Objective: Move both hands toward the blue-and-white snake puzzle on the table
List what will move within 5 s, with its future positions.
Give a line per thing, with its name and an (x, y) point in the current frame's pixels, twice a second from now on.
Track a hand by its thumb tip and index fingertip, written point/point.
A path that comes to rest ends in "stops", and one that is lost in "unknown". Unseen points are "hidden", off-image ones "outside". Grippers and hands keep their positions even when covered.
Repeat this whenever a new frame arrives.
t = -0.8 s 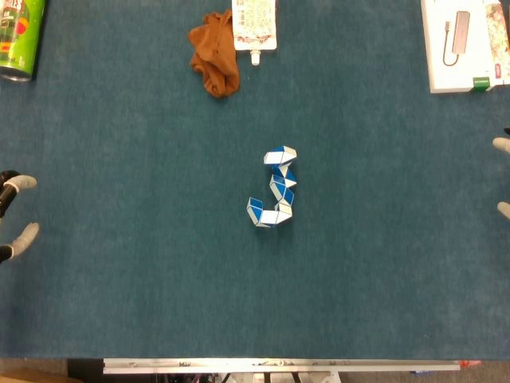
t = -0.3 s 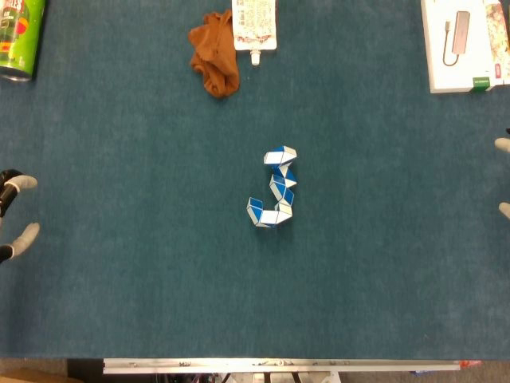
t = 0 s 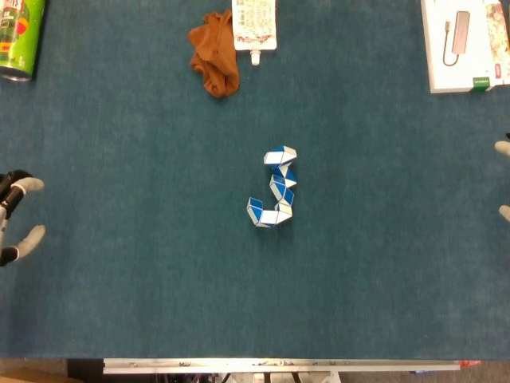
left robot hand: (42, 228)/(41, 186) (43, 228)/(40, 197) (42, 230)/(23, 225) (46, 238)/(11, 246) (51, 246)/(12, 252) (53, 247)/(12, 254) (53, 247)/(12, 253) (53, 247)/(13, 253) (56, 248)/(15, 253) (70, 253)/(20, 256) (77, 258)/(19, 258)
right robot hand: (501, 208)/(496, 145) (500, 207)/(499, 163) (496, 205)/(506, 183) (490, 210)/(508, 201) (484, 215)/(508, 210) (482, 215)/(508, 211) (495, 194)/(508, 210) (494, 196)/(508, 210) (476, 218)/(508, 212) (462, 235)/(508, 225) (458, 239)/(508, 229)

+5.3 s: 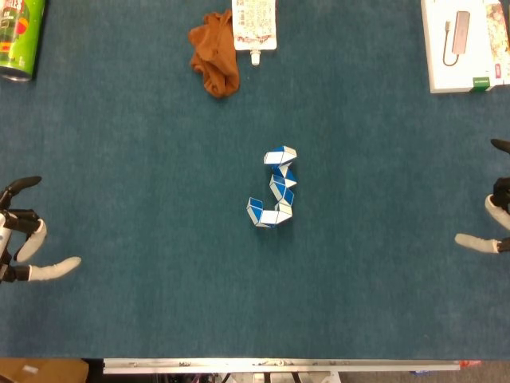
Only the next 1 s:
left robot hand: (78, 260)/(19, 259) (88, 267)/(29, 262) (90, 265)/(46, 258)
right robot hand: (457, 238)/(508, 228) (449, 252)/(506, 237) (440, 299)/(487, 267)

